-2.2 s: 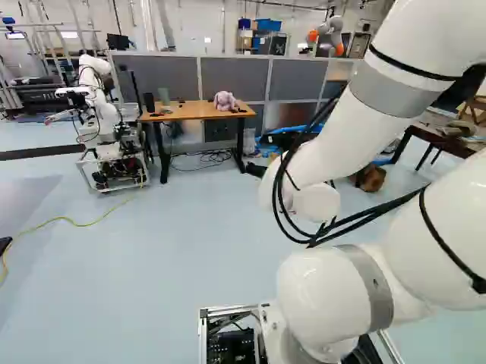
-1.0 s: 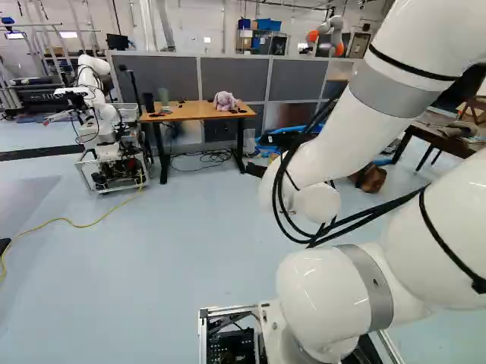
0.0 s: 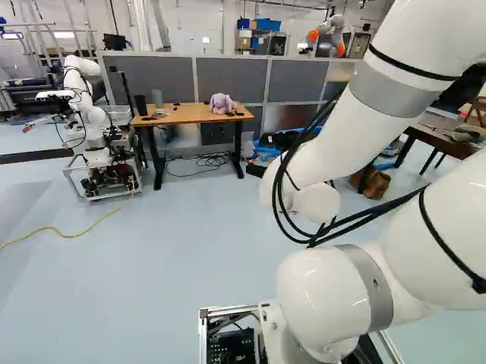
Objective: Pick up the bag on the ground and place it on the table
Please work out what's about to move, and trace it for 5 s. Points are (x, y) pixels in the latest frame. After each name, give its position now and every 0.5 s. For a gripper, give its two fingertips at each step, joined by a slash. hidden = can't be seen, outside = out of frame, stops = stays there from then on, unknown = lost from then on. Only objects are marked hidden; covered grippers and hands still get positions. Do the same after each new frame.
yellow and green tote bag: hidden (265, 187) (255, 198) (252, 210) (252, 223) (254, 239) (254, 244) (254, 248) stops
robot's right gripper: (251, 163)/(284, 162) (251, 163)/(284, 162) (251, 163)/(284, 162) (251, 163)/(284, 162) (251, 163)/(284, 162) (251, 163)/(284, 162) (251, 163)/(284, 162) (250, 161)/(283, 160) (250, 164)/(280, 163) (249, 171)/(277, 170) (247, 176)/(274, 176)

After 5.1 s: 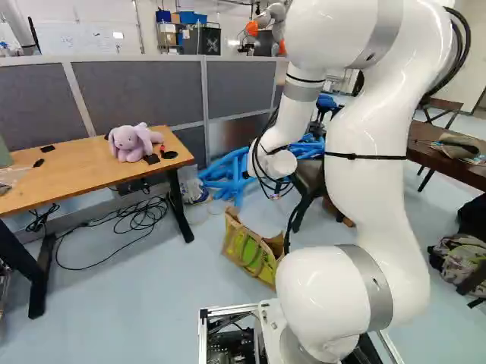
robot's right gripper: (247, 177)/(273, 176) (245, 180)/(270, 179) (241, 185)/(264, 182) (237, 194)/(259, 190) (238, 206)/(259, 200) (238, 212)/(258, 204) (240, 222)/(256, 209) (242, 231)/(258, 217) (242, 236)/(258, 223) (242, 240)/(257, 227) (242, 244)/(257, 231)

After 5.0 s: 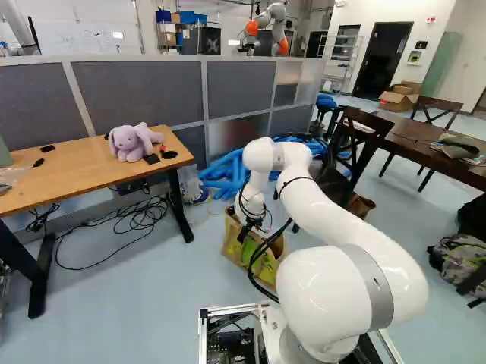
yellow and green tote bag: (254, 249) (254, 249) (254, 249) (253, 249) (253, 247) (253, 243) (253, 239) (253, 235) (252, 230) (252, 226) (251, 222)
robot's right gripper: (242, 244)/(257, 231) (241, 247)/(256, 234) (247, 243)/(250, 241) (249, 240)/(249, 239) (249, 237)/(250, 236) (250, 232)/(250, 231) (251, 227)/(251, 227) (250, 223)/(251, 222) (249, 217)/(249, 217) (248, 212)/(249, 212) (248, 208)/(249, 207)

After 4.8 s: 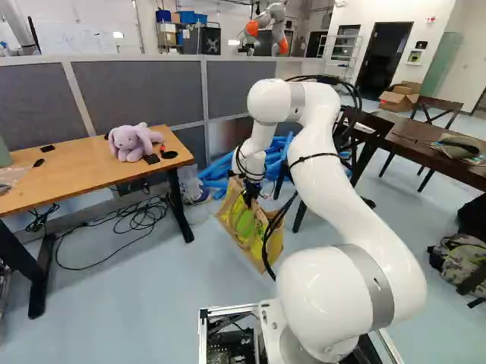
yellow and green tote bag: (251, 224) (251, 219) (251, 213) (252, 208) (253, 203) (257, 200) (260, 196) (264, 191) (264, 186) (263, 183) (263, 180)
robot's right gripper: (248, 210)/(249, 209) (248, 204)/(249, 204) (249, 198)/(249, 198) (249, 192)/(250, 192) (250, 188)/(251, 188) (253, 186)/(254, 185) (256, 182)/(256, 182) (259, 178)/(260, 177) (260, 172)/(261, 171) (259, 168)/(259, 167) (258, 165)/(259, 165)

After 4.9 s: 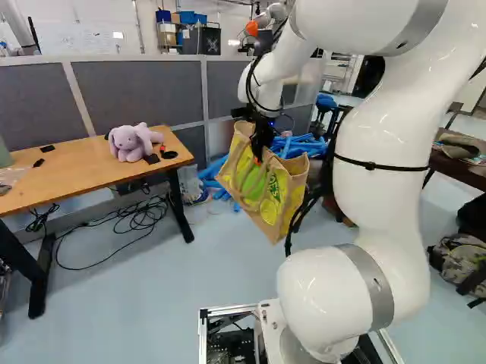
yellow and green tote bag: (263, 181) (263, 177) (263, 168) (264, 161) (266, 154) (267, 146) (268, 139) stops
robot's right gripper: (258, 165)/(259, 165) (256, 160)/(257, 160) (256, 152)/(257, 152) (257, 145)/(258, 145) (258, 137)/(259, 137) (259, 130)/(260, 129) (260, 120)/(261, 120) stops

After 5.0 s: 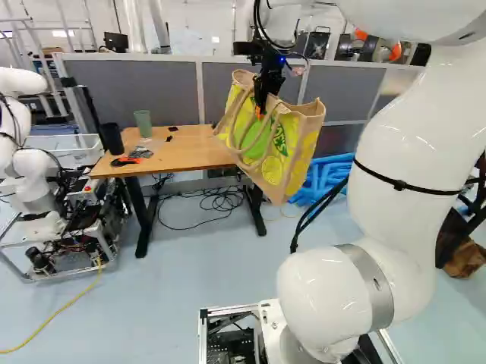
yellow and green tote bag: (270, 137) (269, 137) (269, 137) (269, 137) (268, 137) (269, 137) (268, 136) (261, 132) (251, 129) (246, 127) (244, 126)
robot's right gripper: (260, 119)/(261, 119) (260, 119)/(261, 119) (260, 119)/(261, 119) (260, 119)/(261, 119) (260, 119)/(261, 119) (260, 119)/(261, 119) (259, 119)/(260, 119) (254, 116)/(255, 116) (244, 114)/(245, 114) (242, 112)/(243, 112) (238, 111)/(239, 111)

